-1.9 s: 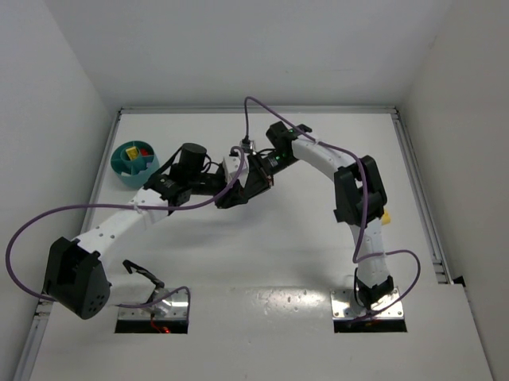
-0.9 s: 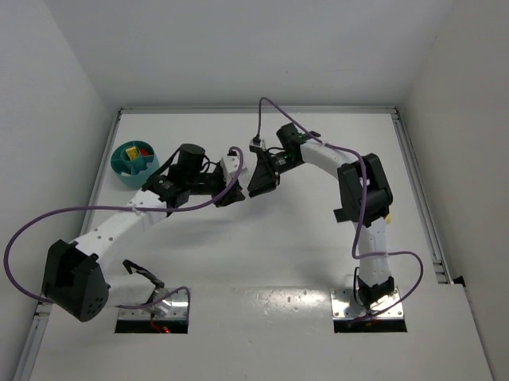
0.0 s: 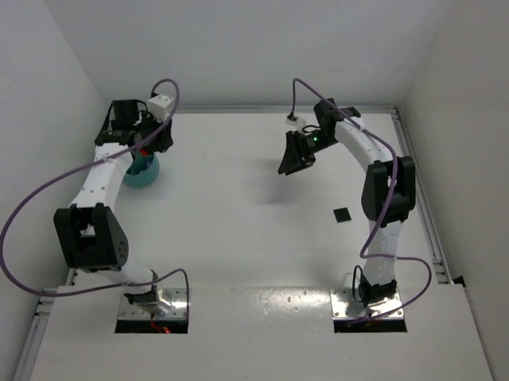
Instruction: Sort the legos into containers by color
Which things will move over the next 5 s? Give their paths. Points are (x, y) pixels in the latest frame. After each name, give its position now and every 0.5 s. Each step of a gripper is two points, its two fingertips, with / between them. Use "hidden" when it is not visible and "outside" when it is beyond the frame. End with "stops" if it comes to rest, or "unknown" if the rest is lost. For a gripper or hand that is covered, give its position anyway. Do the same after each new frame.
yellow lego brick: hidden hidden hidden hidden hidden hidden hidden (383, 215) (365, 206) (338, 192) (304, 177)
robot's left gripper: (167, 139)/(173, 142) (142, 135)/(148, 137) (143, 141)/(150, 143) (140, 143)/(146, 145) (139, 144)/(146, 147) (143, 141)/(152, 144) (172, 128)/(188, 139) (197, 150)/(215, 167) (192, 150)/(210, 165) (186, 150)/(204, 164) (199, 166)/(208, 178)
robot's right gripper: (279, 173)/(285, 174) (280, 175)/(286, 175) (279, 175)/(287, 176) (278, 176)/(286, 176) (278, 176)/(287, 176) (281, 177)/(291, 177) (344, 194)/(358, 186) (375, 207)/(395, 198) (373, 217)/(392, 210) (378, 220)/(385, 217) (303, 183)/(306, 182)

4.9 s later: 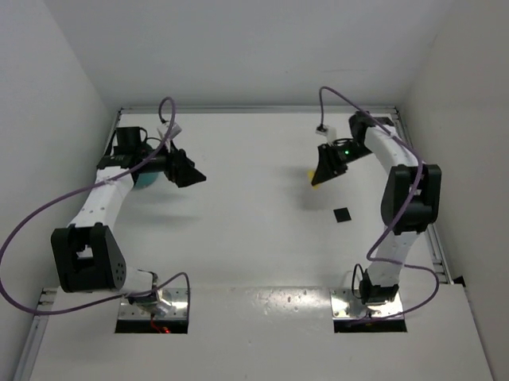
yellow lego brick: (313, 179) (258, 191) (238, 193) (227, 191) (226, 189) (177, 155) (133, 147) (132, 152) stops
robot's left gripper: (195, 164)/(206, 177) (214, 171)/(216, 179) (224, 175)/(224, 184) (225, 176)/(223, 184) (223, 178)/(223, 181) (168, 144)/(175, 147) (116, 137)/(126, 135) (116, 147)/(125, 143) (119, 147)/(127, 144) (123, 148)/(132, 144) (125, 139)/(145, 135)
robot's right gripper: (313, 184)/(317, 183) (256, 199)/(257, 195) (230, 196)/(231, 192) (226, 195)/(226, 191) (226, 194)/(228, 188) (250, 175)/(258, 162) (263, 179)/(274, 168) (264, 174)/(276, 162) (264, 175)/(276, 164) (264, 176)/(276, 165) (285, 190)/(297, 181)

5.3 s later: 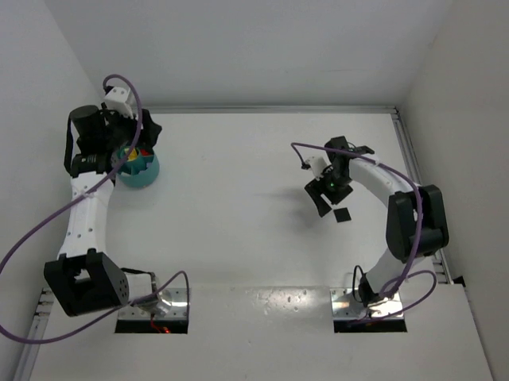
black square lego plate: (342, 214) (342, 214) (342, 214) (342, 214) (342, 214) (317, 194) (281, 181) (263, 207) (256, 226) (252, 228) (248, 226)
robot's left gripper: (138, 121)/(160, 126) (147, 136)/(168, 142) (147, 136)/(168, 142) (146, 135)/(168, 141) (146, 134)/(167, 140) (162, 146)/(181, 155) (202, 172)/(211, 189) (235, 178)/(235, 204) (237, 203)/(230, 223) (241, 208)/(235, 224) (248, 218)/(242, 231)
robot's right gripper: (320, 215)/(334, 203) (328, 219)/(348, 210) (332, 223)/(353, 216) (333, 222)/(353, 217) (340, 219)/(350, 217) (312, 205)/(320, 204) (278, 183)/(279, 185) (264, 209)/(264, 212) (262, 231)/(262, 231) (256, 233)/(257, 233) (252, 231)/(253, 231)

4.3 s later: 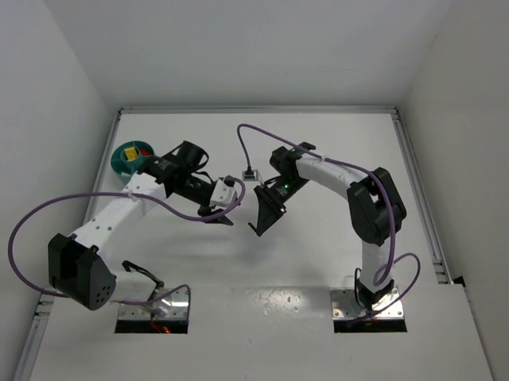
black square lego plate: (254, 229) (249, 226) (247, 226) hidden hidden hidden hidden (98, 153) (106, 150) (113, 150) (118, 150)
robot's left gripper: (240, 206)/(234, 224) (246, 215)/(240, 230) (249, 219)/(244, 231) (251, 227)/(249, 231) (250, 230)/(250, 230) (241, 226)/(241, 226) (161, 172)/(161, 172) (96, 150)/(96, 150) (105, 149)/(105, 149) (114, 148)/(114, 148) (120, 149)/(121, 149)
robot's right gripper: (258, 234)/(258, 234) (253, 232)/(254, 232) (252, 232)/(252, 232) (252, 233)/(253, 233) (255, 232)/(256, 230) (265, 213)/(271, 211) (272, 204)/(282, 202) stops

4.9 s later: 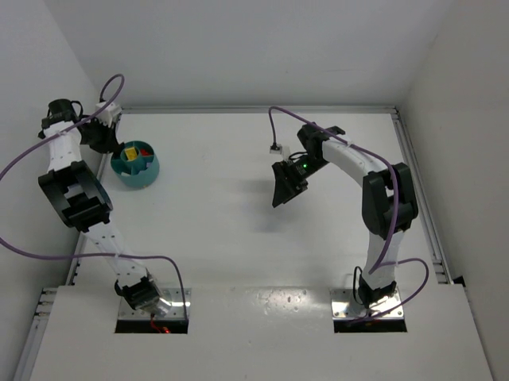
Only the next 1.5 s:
robot's left gripper: (120, 148)/(120, 149) (115, 146)/(125, 151) (116, 115)/(138, 130) (199, 179)/(216, 193)
robot's right gripper: (273, 206)/(282, 202) (274, 206)/(283, 202) (284, 198)/(297, 190) (321, 204)/(342, 196)

